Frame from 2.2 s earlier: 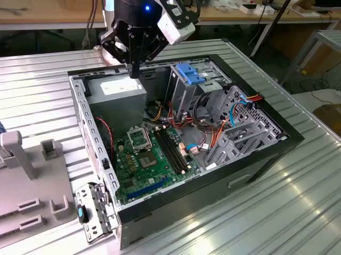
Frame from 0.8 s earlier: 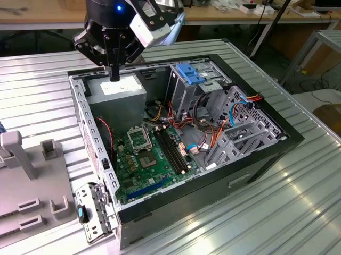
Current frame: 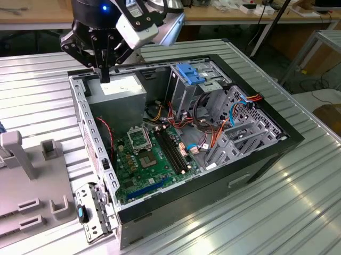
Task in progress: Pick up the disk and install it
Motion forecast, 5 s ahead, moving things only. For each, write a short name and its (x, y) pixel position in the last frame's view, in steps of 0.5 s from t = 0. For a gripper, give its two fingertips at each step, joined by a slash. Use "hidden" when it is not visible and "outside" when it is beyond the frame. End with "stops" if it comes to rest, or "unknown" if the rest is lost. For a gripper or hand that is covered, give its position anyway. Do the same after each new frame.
gripper: (106, 82)/(105, 82) (99, 83)/(99, 83) (93, 84)/(93, 84) (87, 85)/(87, 85) (79, 86)/(78, 86) (73, 87)/(73, 87) (68, 88)/(68, 88) (62, 89)/(62, 89) (58, 90)/(57, 90) (48, 91)/(48, 91) (40, 92)/(39, 93)

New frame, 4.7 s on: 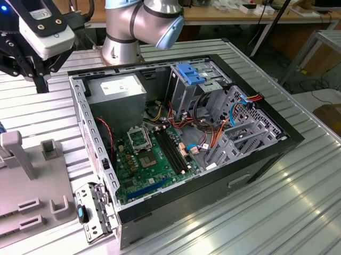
gripper: (45, 92)/(45, 92) (36, 93)/(35, 93) (25, 95)/(25, 95) (18, 96)/(17, 96) (9, 98)/(9, 98) outside outside outside outside stops

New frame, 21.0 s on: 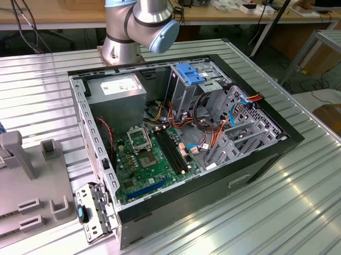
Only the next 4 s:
hard disk in blue caddy: (2, 140) (2, 140) (2, 140) (1, 139) (1, 139) (1, 137) (0, 134) (0, 131) (0, 126)

